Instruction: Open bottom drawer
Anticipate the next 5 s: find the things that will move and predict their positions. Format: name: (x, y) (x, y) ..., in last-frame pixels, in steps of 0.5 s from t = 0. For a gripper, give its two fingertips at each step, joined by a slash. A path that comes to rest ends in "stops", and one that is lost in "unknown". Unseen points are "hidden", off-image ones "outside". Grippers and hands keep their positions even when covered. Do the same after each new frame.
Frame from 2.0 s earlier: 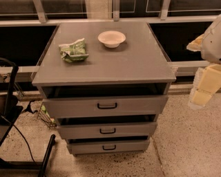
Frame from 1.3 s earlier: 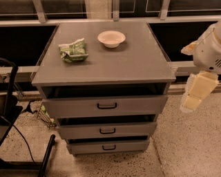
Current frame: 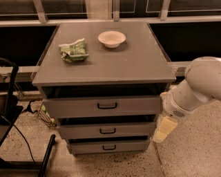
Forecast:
robot gripper: (161, 95)/(156, 141) (160, 98)/(157, 144) (158, 108)/(156, 153) (155, 121)/(153, 165) (154, 124)/(152, 167) (151, 126)/(148, 167) (147, 128)/(144, 167) (146, 131)/(142, 168) (145, 135)/(142, 170) (146, 138)/(142, 171) (146, 140)/(142, 172)

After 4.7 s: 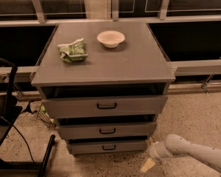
robot gripper: (146, 140)/(142, 172) (145, 141)/(142, 172) (144, 141)/(141, 171) (140, 141)/(138, 171) (136, 140)/(134, 170) (133, 138)/(132, 168) (131, 137)/(131, 167) (130, 136)/(129, 165) (130, 136)/(129, 164) (130, 136)/(128, 163) (128, 137)/(127, 164)

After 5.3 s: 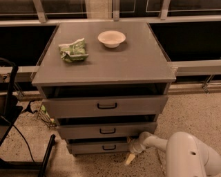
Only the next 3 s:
gray drawer with black handle: (108, 146) (108, 146) (108, 147) (108, 148) (108, 148) (108, 151) (108, 154)
robot gripper: (128, 137)/(126, 165) (128, 137)/(126, 165) (128, 138)/(127, 166) (128, 138)/(127, 167) (129, 139)/(128, 167) (131, 144)/(131, 170) (134, 149)/(134, 173)

